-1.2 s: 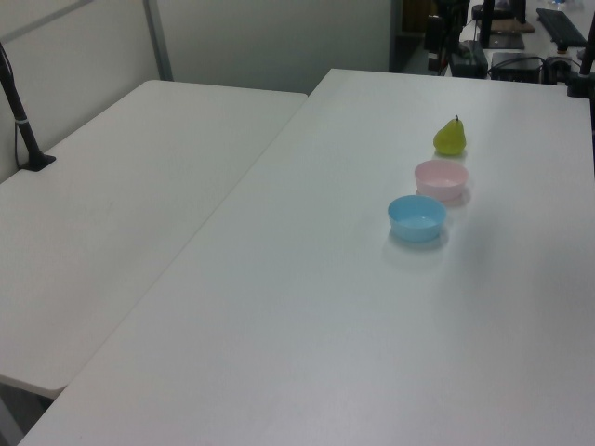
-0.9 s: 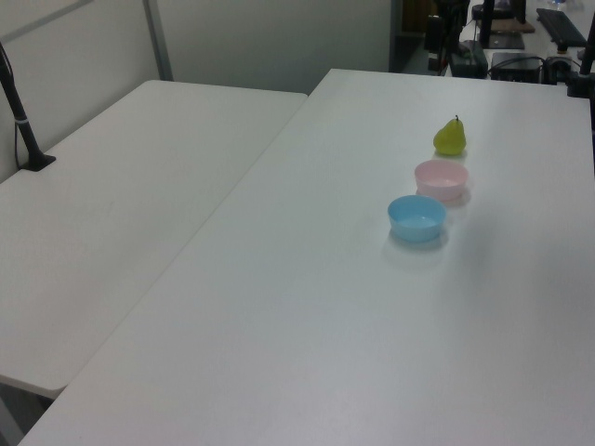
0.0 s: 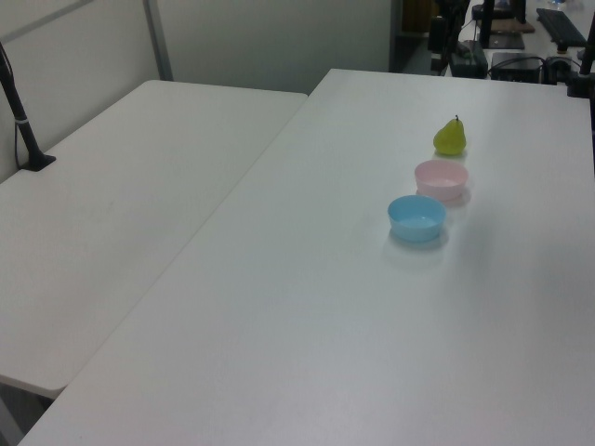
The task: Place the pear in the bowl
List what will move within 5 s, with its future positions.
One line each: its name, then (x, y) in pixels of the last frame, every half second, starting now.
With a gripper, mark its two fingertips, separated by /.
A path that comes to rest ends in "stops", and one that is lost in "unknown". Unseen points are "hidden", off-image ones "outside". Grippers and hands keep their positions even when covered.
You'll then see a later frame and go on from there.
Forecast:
green pear: (450, 138) (450, 138) (450, 138) (450, 138) (450, 138) (450, 138) (453, 133) (455, 122) (454, 115) (442, 141) (440, 162)
gripper: (450, 53)/(437, 70) (462, 40)/(452, 57) (465, 49)/(458, 64) (456, 82)/(448, 98) (454, 111)/(447, 129) (453, 129)/(448, 144) (454, 131)/(451, 142) (466, 110)/(463, 121) (454, 110)/(448, 122) (448, 138)/(440, 151) (443, 157)/(436, 170)

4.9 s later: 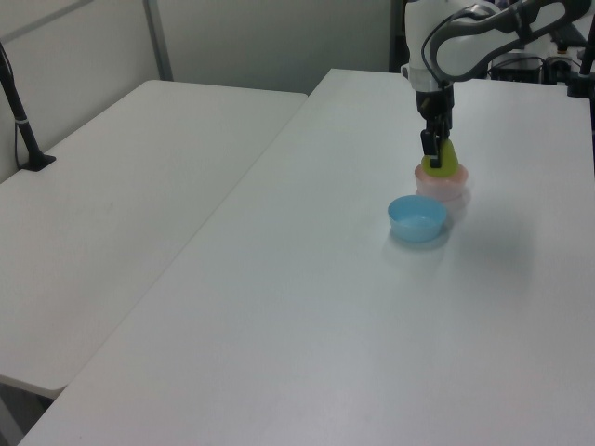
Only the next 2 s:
green pear: (441, 160) (436, 170) stops
gripper: (444, 154)/(436, 167) (438, 166)/(431, 180) (439, 155)/(428, 176) (438, 102)/(427, 122) (443, 67)/(433, 86)

